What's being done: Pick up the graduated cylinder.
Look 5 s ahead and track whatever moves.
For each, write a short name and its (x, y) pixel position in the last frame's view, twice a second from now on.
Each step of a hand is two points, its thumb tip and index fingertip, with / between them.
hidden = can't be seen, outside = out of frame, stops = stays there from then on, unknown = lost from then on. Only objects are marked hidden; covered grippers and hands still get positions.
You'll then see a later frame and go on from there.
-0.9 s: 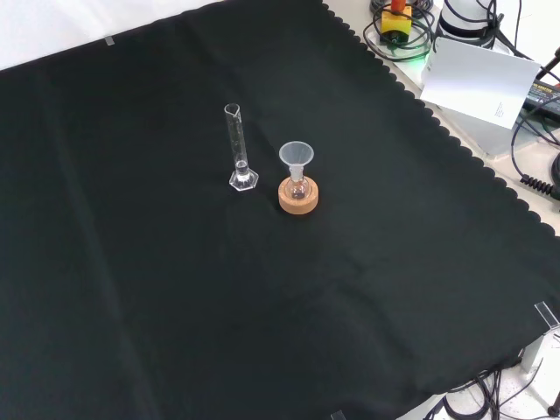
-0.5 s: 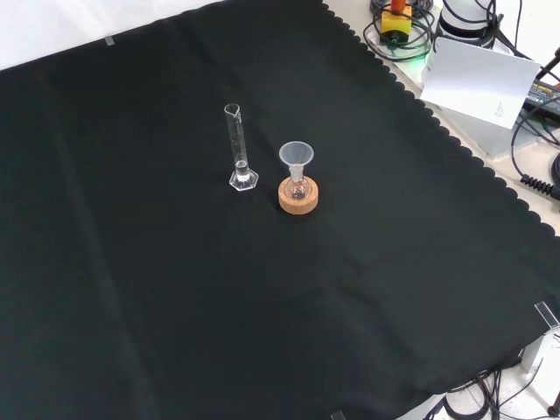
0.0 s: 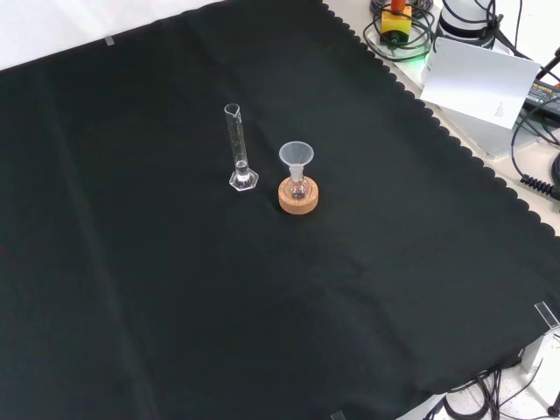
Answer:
white five-fingered robot hand: outside outside outside (266, 39)/(213, 31) (269, 86)/(214, 80) (269, 94)/(214, 89) (266, 97)/(211, 92) (264, 99)/(208, 94) (267, 112)/(215, 112) (267, 122)/(218, 126) (266, 132)/(221, 138)

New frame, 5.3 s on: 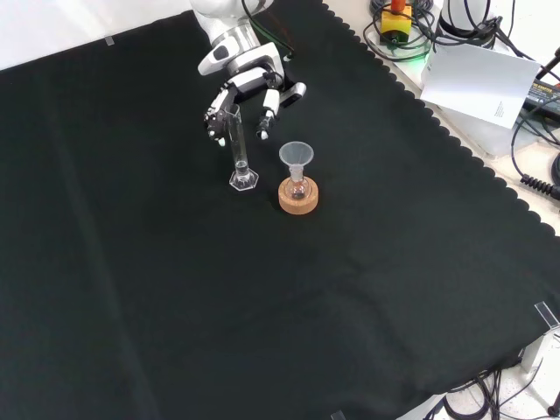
clear glass graduated cylinder: (239, 150) (239, 150) (239, 150) (239, 150) (239, 150) (239, 149) (239, 149) (242, 150) (242, 145) (242, 136) (243, 128)
white five-fingered robot hand: (263, 138)/(222, 144) (261, 144)/(222, 150) (259, 146)/(222, 154) (255, 149)/(223, 157) (252, 151)/(224, 159) (252, 152)/(226, 160) (252, 153)/(229, 160) (255, 154)/(231, 161) (255, 151)/(230, 155) (256, 142)/(231, 145) (257, 133)/(231, 135)

